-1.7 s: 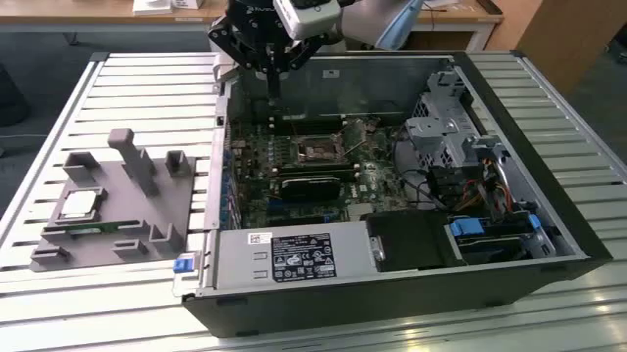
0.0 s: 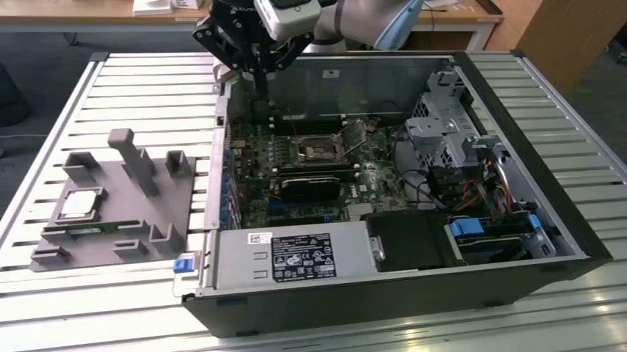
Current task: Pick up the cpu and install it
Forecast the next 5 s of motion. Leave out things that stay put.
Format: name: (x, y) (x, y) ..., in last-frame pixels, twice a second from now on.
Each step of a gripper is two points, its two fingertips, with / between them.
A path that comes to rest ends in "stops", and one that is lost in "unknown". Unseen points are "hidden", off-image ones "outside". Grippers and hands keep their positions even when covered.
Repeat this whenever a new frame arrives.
gripper: (265, 101)/(265, 101) (260, 101)/(260, 101) (256, 101)/(255, 101) (253, 101)/(252, 101) (250, 102)/(249, 102) (246, 102)/(246, 102) (244, 102)/(243, 102) (241, 102)/(240, 102) (238, 102)/(238, 102) (236, 102)/(235, 102) (233, 102)/(232, 102)

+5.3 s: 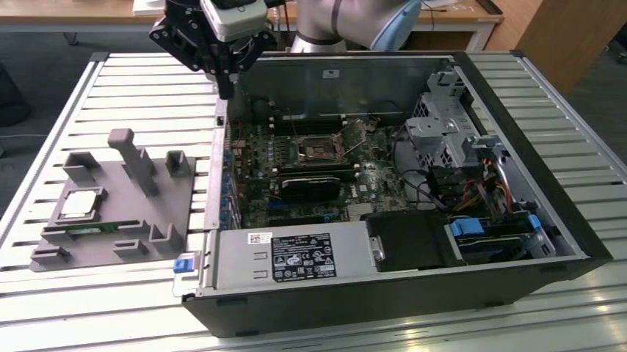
gripper: (231, 102)/(231, 102) (229, 102)/(228, 102) (226, 102)/(226, 102) (223, 103)/(223, 103) (221, 103)/(221, 103) (218, 103)/(218, 103) (216, 103)/(215, 103) (213, 103)/(213, 103) (210, 103)/(210, 103) (207, 103)/(207, 103) (204, 103)/(204, 103)

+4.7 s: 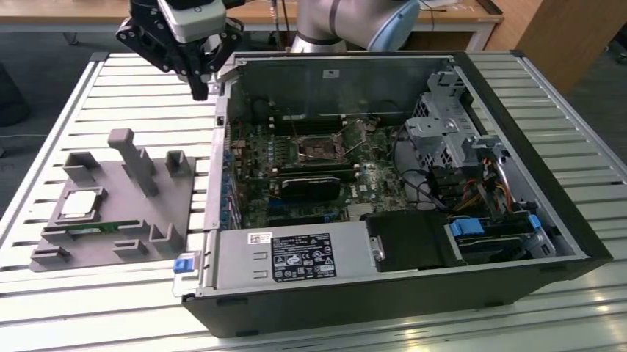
gripper: (206, 103)/(206, 103) (203, 103)/(203, 103) (200, 103)/(200, 103) (197, 103)/(197, 103) (194, 104)/(194, 104) (191, 104)/(191, 104) (189, 104)/(188, 104) (186, 104)/(185, 104) (183, 104)/(182, 104) (180, 104)/(179, 104) (176, 104)/(175, 104)

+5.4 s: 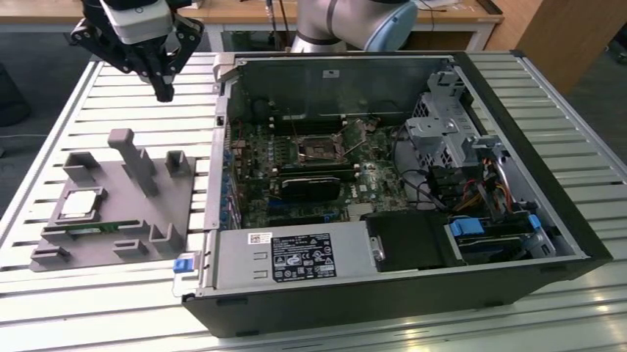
gripper: (173, 104)/(172, 104) (168, 105)/(167, 105) (162, 105)/(162, 105) (157, 105)/(157, 105) (154, 105)/(153, 105) (150, 105)/(150, 105) (145, 105)/(144, 105) (132, 106)/(131, 106) (112, 106)/(112, 106) (94, 107)/(94, 107) (78, 108)/(77, 108)

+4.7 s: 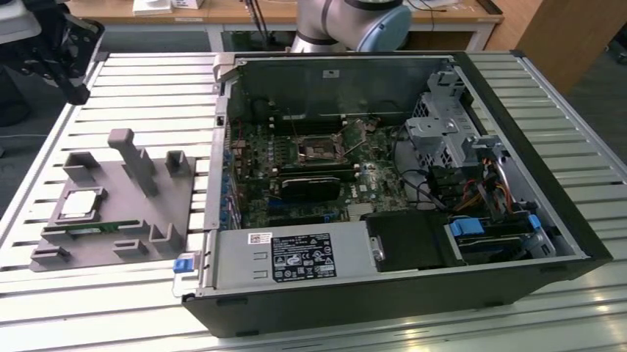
gripper: (88, 107)/(87, 107) (71, 108)/(71, 108) (55, 108)/(55, 108) (39, 109)/(38, 109) (22, 110)/(22, 110) (16, 112)/(15, 112) (19, 117)/(18, 117) (22, 125)/(21, 125) (23, 134)/(23, 134) (26, 139)/(25, 139) (28, 142)/(27, 142)

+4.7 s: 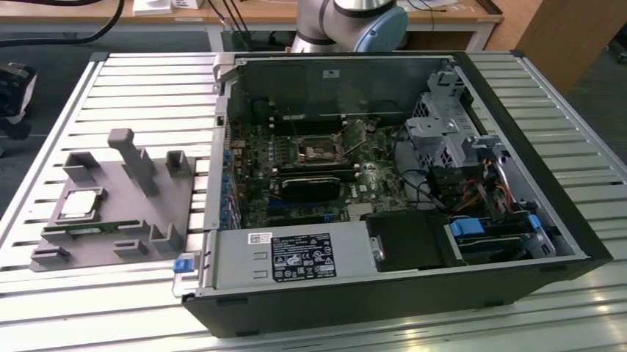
gripper: (27, 140)/(26, 140) (29, 143)/(28, 143) (31, 145)/(30, 145) (42, 148)/(24, 149) (50, 151)/(17, 153) (57, 154)/(12, 157) (58, 159)/(13, 161) (61, 163)/(17, 166) (64, 166)/(21, 169) (66, 169)/(23, 172) (69, 172)/(27, 175)

